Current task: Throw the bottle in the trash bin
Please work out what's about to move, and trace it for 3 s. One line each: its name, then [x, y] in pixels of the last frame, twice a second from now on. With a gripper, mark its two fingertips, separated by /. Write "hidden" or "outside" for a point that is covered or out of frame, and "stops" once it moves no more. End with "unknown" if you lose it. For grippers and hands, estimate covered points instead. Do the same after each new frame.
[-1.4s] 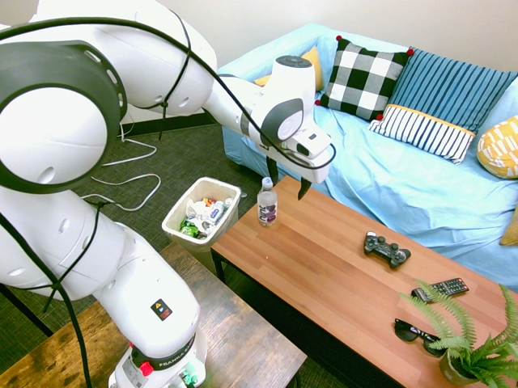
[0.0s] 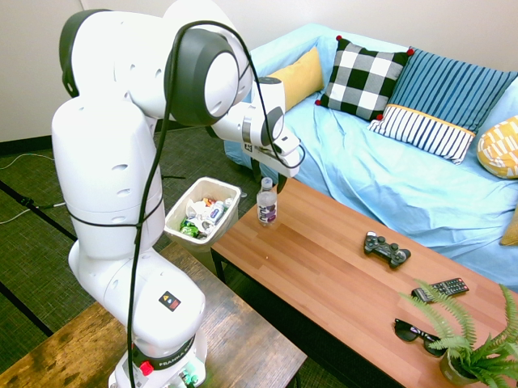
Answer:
clear plastic bottle with purple label: [267, 203] [268, 203] [268, 204] [254, 196] [230, 184] [206, 171] [197, 173]
gripper: [280, 192]/[262, 181] [281, 195]/[263, 184] [278, 197]/[263, 187] [273, 189]/[266, 185] [219, 155]/[212, 153] [198, 155]/[191, 153] [201, 162]/[194, 161]

